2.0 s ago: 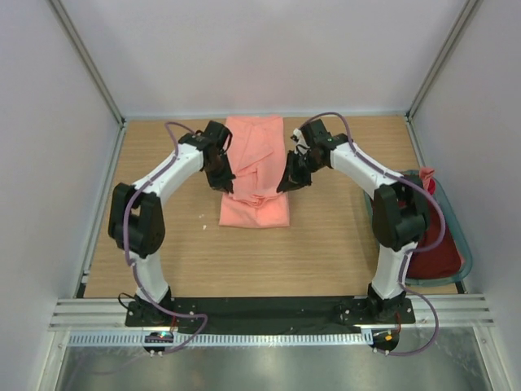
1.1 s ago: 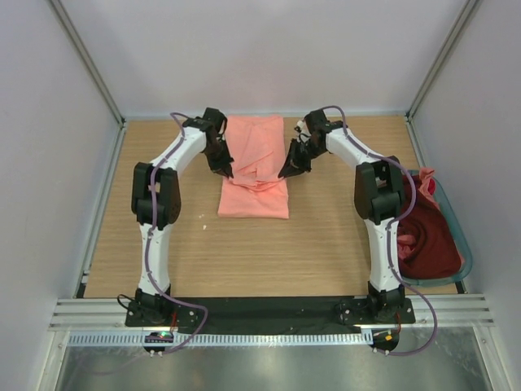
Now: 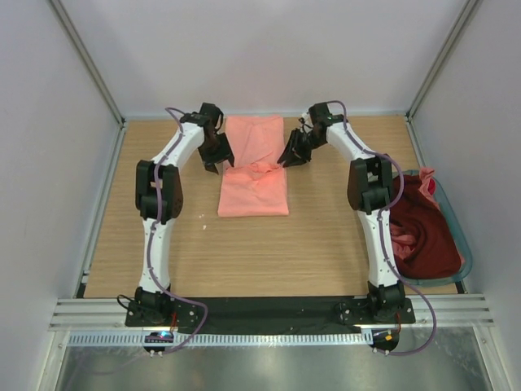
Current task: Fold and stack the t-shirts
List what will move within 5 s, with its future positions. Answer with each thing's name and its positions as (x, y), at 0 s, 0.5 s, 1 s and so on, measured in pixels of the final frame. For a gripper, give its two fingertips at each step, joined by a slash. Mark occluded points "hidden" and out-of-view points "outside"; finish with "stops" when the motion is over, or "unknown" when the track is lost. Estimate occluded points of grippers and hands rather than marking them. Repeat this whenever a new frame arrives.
pink t-shirt: (254, 167) (254, 167) (254, 167) (254, 167) (258, 181) (260, 199) (259, 213) stops
robot's left gripper: (219, 172)/(232, 167) (210, 190)/(227, 184) (212, 209)/(227, 204) (219, 212)/(228, 209) (227, 220)/(227, 220) (225, 264)/(229, 262) (224, 221)/(237, 218) (222, 217)/(232, 217) (228, 216)/(233, 215) (227, 213)/(227, 213) (222, 209)/(230, 208)
robot's right gripper: (278, 162)/(284, 166) (291, 178)/(302, 184) (282, 208)/(293, 213) (283, 211)/(291, 215) (288, 222)/(288, 222) (304, 255)/(306, 256) (292, 212)/(300, 214) (286, 208)/(294, 210) (284, 211)/(291, 213) (289, 210)/(289, 210) (289, 207)/(291, 207)

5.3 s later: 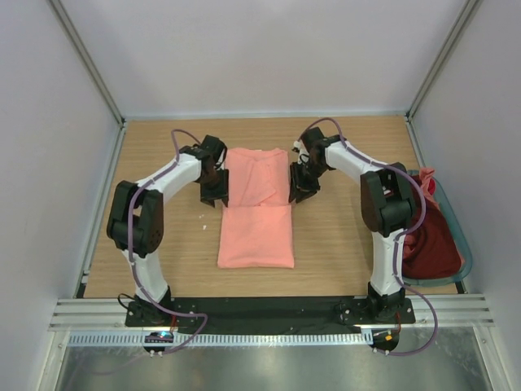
robot's left gripper: (216, 205)/(227, 204) (229, 211)/(232, 210) (228, 215)/(231, 214) (232, 220)/(235, 219) (234, 261)/(235, 261) (234, 261)/(234, 261) (231, 251)/(234, 250) (235, 224)/(237, 223) (233, 222)/(237, 221) (222, 207)/(228, 206) (229, 207)/(231, 206)
robot's right gripper: (290, 201)/(296, 202) (265, 240)/(268, 240) (267, 262)/(267, 262) (256, 259)/(256, 259) (257, 266)/(257, 266) (280, 268)/(280, 268) (291, 256)/(291, 256) (278, 234)/(278, 234) (298, 238)/(298, 238) (291, 229)/(294, 231) (278, 210)/(278, 210)

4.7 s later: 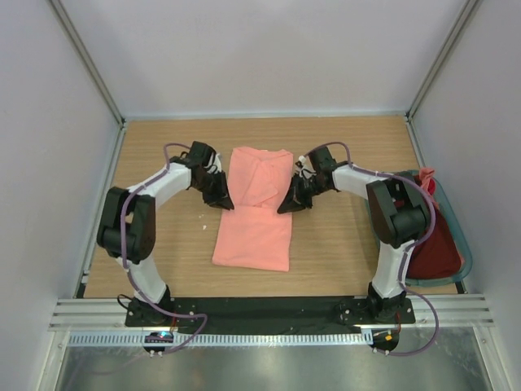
robot's left gripper: (231, 208)/(233, 207) (228, 208)/(229, 208) (226, 206)/(232, 204) (209, 211)/(223, 204) (211, 255)/(226, 248) (218, 260)/(231, 253) (229, 261)/(236, 257) (233, 260)/(234, 259) (233, 259)/(234, 259) (234, 258)/(234, 258) (229, 258)/(230, 258)
robot's right gripper: (279, 212)/(279, 212) (285, 209)/(285, 209) (290, 195)/(291, 196) (306, 206)/(313, 208) (297, 256)/(306, 260) (292, 252)/(300, 255) (292, 252)/(300, 255) (294, 252)/(304, 255) (289, 251)/(299, 254) (289, 252)/(291, 253) (294, 251)/(294, 251)

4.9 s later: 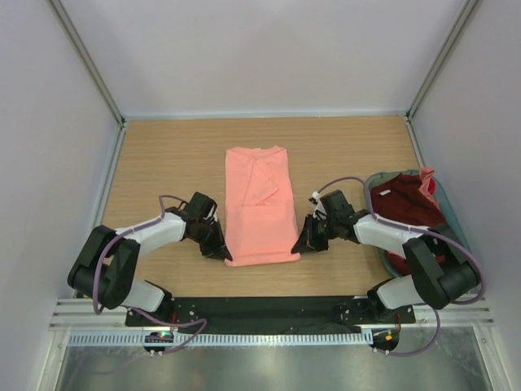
pink t-shirt: (260, 208) (262, 206) (263, 201) (262, 192) (262, 185) (264, 174) (265, 165) (265, 165) (265, 165) (266, 167) (268, 193)
robot's left gripper: (230, 258)/(230, 258) (230, 251)/(231, 251) (236, 208)/(236, 208) (236, 184)/(236, 184) (241, 172)/(242, 172) (247, 160)/(247, 160) (248, 147)/(254, 141) (220, 146)/(237, 138) (223, 178)/(240, 171) (239, 186)/(241, 186) (238, 232)/(239, 231)
robot's right gripper: (294, 251)/(294, 251) (299, 251)/(299, 251) (292, 206)/(292, 206) (288, 185)/(288, 185) (285, 174)/(285, 174) (286, 161)/(286, 161) (284, 147)/(288, 153) (306, 136)/(316, 147) (288, 177)/(301, 185) (292, 184)/(293, 184) (299, 221)/(299, 222)

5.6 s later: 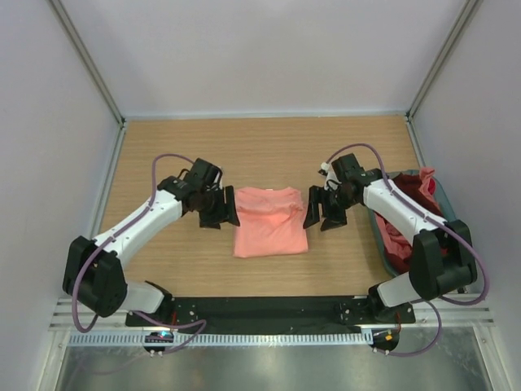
pink t-shirt: (270, 222) (270, 222) (270, 222) (270, 222) (270, 221) (268, 216) (269, 210) (269, 204) (271, 191) stops
robot's left gripper: (221, 227)/(238, 224) (225, 210)/(242, 211) (229, 206)/(243, 208) (243, 198)/(245, 199) (239, 193)/(239, 193) (236, 192)/(236, 192) (239, 183)/(239, 183) (236, 180)/(236, 180) (225, 162)/(241, 163) (237, 167)/(246, 166) (246, 201)/(252, 200)
robot's right gripper: (304, 227)/(320, 229) (298, 209)/(312, 210) (294, 206)/(303, 207) (296, 204)/(296, 204) (298, 197)/(298, 197) (297, 193)/(297, 193) (292, 184)/(292, 184) (295, 179)/(295, 179) (297, 159)/(308, 162) (299, 171)/(309, 173) (288, 201)/(295, 204)

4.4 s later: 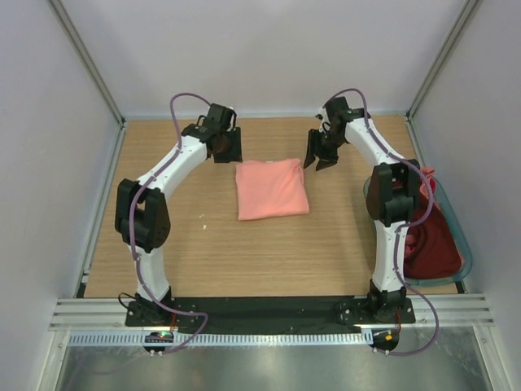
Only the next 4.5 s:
pink t-shirt: (272, 190) (272, 190) (269, 222) (267, 226) (271, 221) (272, 219) (272, 218) stops
robot's left gripper: (231, 161)/(242, 161) (247, 199)/(253, 198) (240, 230)/(247, 228) (244, 211)/(252, 210) (235, 210)/(242, 208) (236, 200)/(242, 198) (243, 193)/(248, 191) (242, 194)/(245, 192) (233, 187)/(242, 184) (243, 199)/(246, 198)
robot's right gripper: (304, 168)/(314, 170) (288, 199)/(295, 201) (289, 234)/(296, 237) (284, 216)/(287, 217) (289, 196)/(290, 197) (293, 189)/(297, 191) (296, 193)/(297, 194) (311, 195)/(312, 195) (298, 187)/(300, 188) (294, 220)/(296, 221)

